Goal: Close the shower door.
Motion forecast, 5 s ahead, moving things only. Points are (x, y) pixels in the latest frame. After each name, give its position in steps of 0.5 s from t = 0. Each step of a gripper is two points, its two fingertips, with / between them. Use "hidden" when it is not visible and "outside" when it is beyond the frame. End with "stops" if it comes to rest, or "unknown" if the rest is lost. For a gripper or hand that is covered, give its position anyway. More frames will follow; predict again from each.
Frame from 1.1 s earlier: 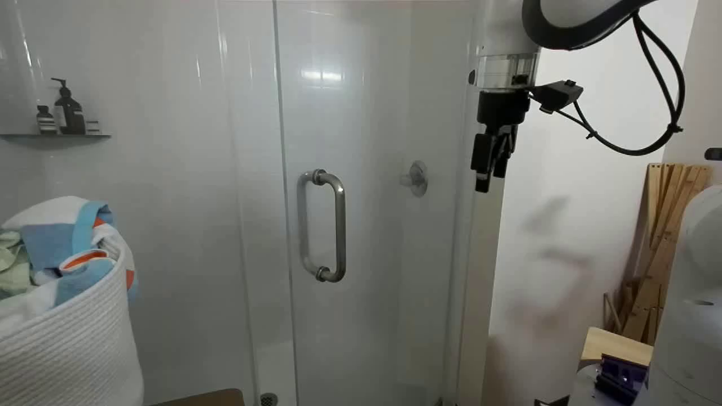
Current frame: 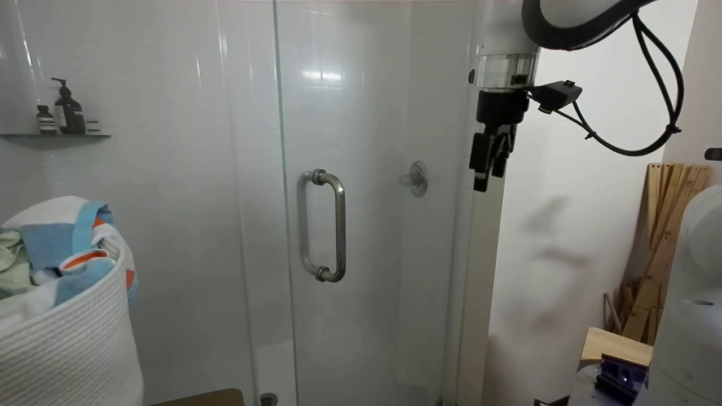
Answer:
gripper: (498, 177)/(481, 190) (471, 179)/(452, 190) (434, 165)/(413, 178) (414, 147)/(385, 157) (410, 139)/(378, 143) (414, 147)/(381, 150) (413, 154)/(380, 155) (412, 155)/(379, 155) (404, 154)/(370, 155) (395, 152)/(360, 152) (388, 153)/(354, 154)

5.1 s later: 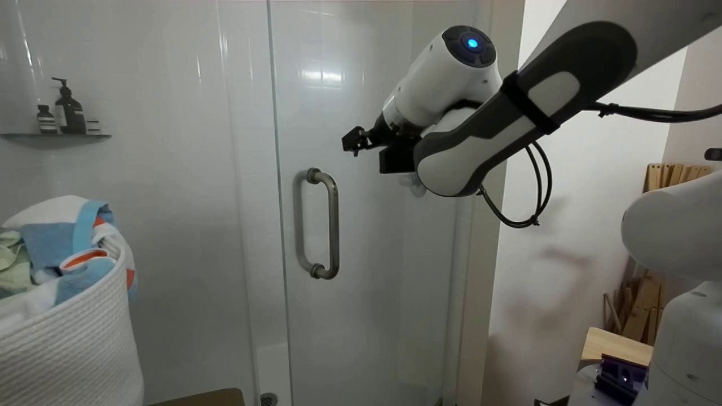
glass shower door: (373, 201) (369, 201) (365, 201) (362, 201) (359, 201) (356, 201) stops
gripper: (387, 153)/(353, 154) (381, 155)/(347, 156) (379, 158)/(346, 158) (378, 160)/(345, 160) (376, 165)/(345, 166) (375, 165)/(343, 166) (368, 167)/(337, 169) (364, 169)/(333, 171) (362, 170)/(332, 173) (355, 193)/(325, 201) (346, 218)/(316, 229)

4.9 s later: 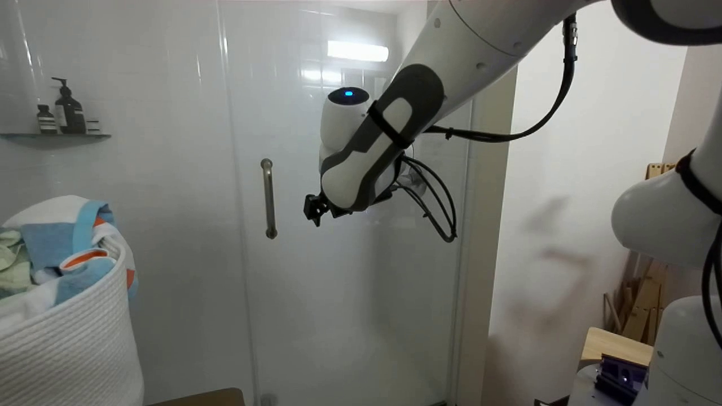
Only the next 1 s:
gripper: (348, 212)/(318, 222) (344, 230)/(314, 242) (359, 235)/(331, 249)

